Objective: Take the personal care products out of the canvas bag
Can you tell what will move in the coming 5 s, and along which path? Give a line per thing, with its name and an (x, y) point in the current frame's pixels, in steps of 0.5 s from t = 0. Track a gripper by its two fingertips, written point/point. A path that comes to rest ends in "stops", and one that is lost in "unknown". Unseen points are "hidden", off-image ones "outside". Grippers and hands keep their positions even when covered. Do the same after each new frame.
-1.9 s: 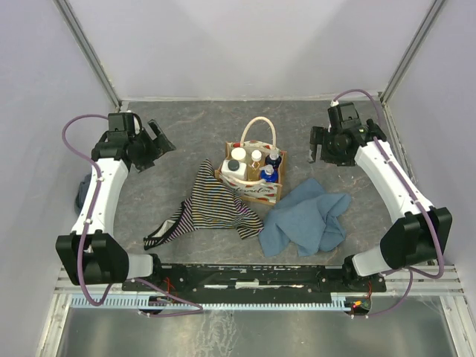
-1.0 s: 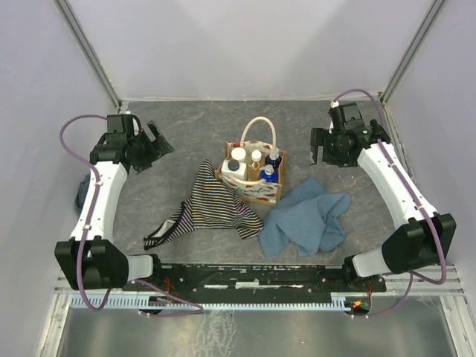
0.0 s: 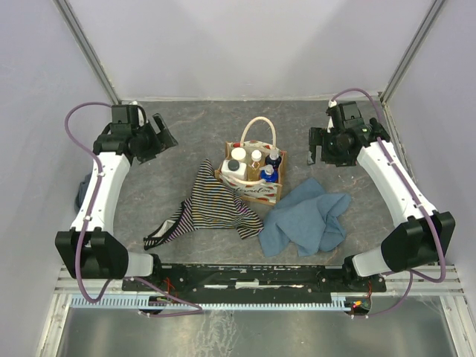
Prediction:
black and white striped garment: (209, 208) (209, 208) (209, 208) (209, 208) (209, 208) (209, 208) (209, 208) (201, 206) (160, 192) (156, 193) (155, 194)
blue cloth: (306, 219) (306, 219) (306, 219) (306, 219) (306, 219) (306, 219) (306, 219) (307, 219) (349, 192) (357, 191) (358, 188)
robot's left gripper: (156, 155)/(177, 143) (173, 151)/(196, 144) (177, 152)/(200, 147) (182, 161)/(205, 156) (180, 160)/(204, 156) (180, 182)/(203, 178) (202, 205)/(224, 201) (190, 211)/(212, 204) (140, 203)/(155, 184) (159, 181)/(176, 165) (175, 199)/(192, 183)
robot's right gripper: (309, 163)/(335, 164) (297, 161)/(321, 163) (285, 166)/(308, 165) (267, 156)/(290, 151) (264, 156)/(284, 151) (288, 189)/(311, 184) (296, 218)/(322, 218) (305, 219)/(330, 223) (351, 187)/(370, 202) (325, 166)/(348, 178) (321, 190)/(343, 199)

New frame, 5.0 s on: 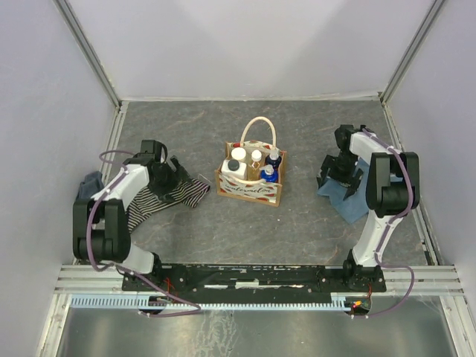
black and white striped garment: (155, 194) (150, 184) (154, 168) (152, 169) (134, 157) (125, 155) stops
blue cloth: (358, 188) (369, 172) (368, 162) (367, 162) (379, 148) stops
robot's left gripper: (175, 199)/(192, 184) (164, 186)/(180, 171) (168, 159)/(183, 145) (159, 177)/(175, 163) (131, 170)/(144, 154) (174, 139)/(193, 124) (196, 158)/(216, 147) (199, 172)/(219, 162) (199, 177)/(219, 167) (199, 180)/(219, 170) (200, 181)/(219, 171)
robot's right gripper: (321, 189)/(344, 199) (329, 163)/(349, 173) (325, 150)/(345, 159) (338, 165)/(359, 175) (358, 148)/(377, 160) (273, 134)/(297, 134) (260, 155)/(278, 152) (258, 156)/(276, 152) (267, 166)/(285, 163) (268, 164)/(282, 161) (268, 160)/(282, 156)

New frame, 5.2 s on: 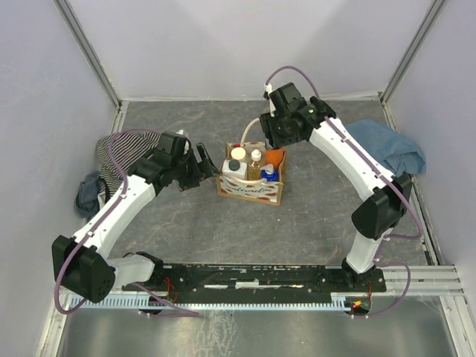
orange pump bottle with navy top: (274, 152) (276, 143) (295, 135) (318, 133) (315, 154) stops
robot's right gripper: (268, 146)/(284, 142) (270, 134)/(285, 129) (283, 126)/(299, 122) (315, 122)/(331, 122) (309, 149)/(324, 149) (307, 143)/(331, 144) (278, 131)/(297, 127) (254, 154)/(270, 147) (246, 161)/(263, 155) stops

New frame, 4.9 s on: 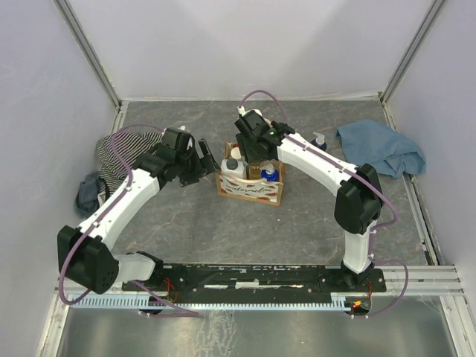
clear amber bottle with white cap: (255, 169) (255, 169) (257, 165) (265, 151) (291, 141) (321, 170) (322, 175) stops
robot's left gripper: (199, 179)/(220, 169) (206, 168)/(224, 160) (221, 161)/(221, 161) (220, 163)/(220, 163) stops
robot's right gripper: (248, 161)/(263, 157) (249, 161)/(263, 157) (250, 162)/(265, 157) (252, 142)/(267, 136) (286, 116)/(304, 112) (311, 159)/(327, 156) (315, 166)/(331, 165) (312, 155)/(339, 157) (260, 154)/(284, 148) (257, 172)/(278, 164) (261, 186)/(280, 179)

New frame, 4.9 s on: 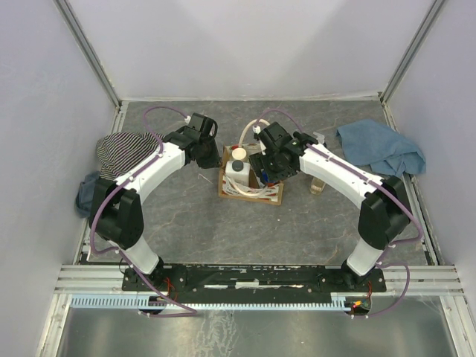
orange pump bottle with bright blue top: (270, 181) (270, 181) (270, 181) (270, 181) (277, 172) (294, 152) (307, 167) (301, 173) stops
robot's right gripper: (261, 186)/(280, 179) (257, 174)/(276, 163) (256, 176)/(273, 164) (263, 184)/(278, 174) (262, 170)/(276, 162) (284, 131)/(302, 124) (301, 164)/(317, 159) (292, 170)/(307, 165) (290, 167)/(314, 161) (260, 145)/(280, 136) (239, 173)/(255, 163)

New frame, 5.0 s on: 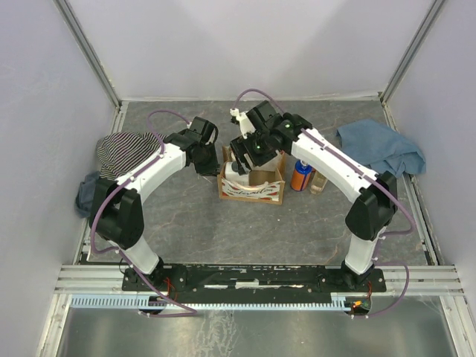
watermelon-print canvas bag: (252, 174) (252, 174) (250, 173) (248, 173) (246, 172) (246, 172) (246, 172) (254, 176) (261, 178) stops
white bottle with dark cap: (237, 176) (233, 177) (233, 177) (231, 176) (227, 173) (227, 171) (226, 170) (235, 175) (248, 177) (251, 179) (256, 176)
robot's right gripper: (239, 173)/(255, 163) (233, 183)/(243, 174) (230, 186)/(244, 170) (228, 181)/(240, 165) (225, 177)/(235, 164) (225, 176)/(234, 165) (224, 175)/(232, 165) (231, 175)/(240, 166) (252, 177)/(262, 169) (246, 179)/(261, 169) (252, 173)/(263, 166)

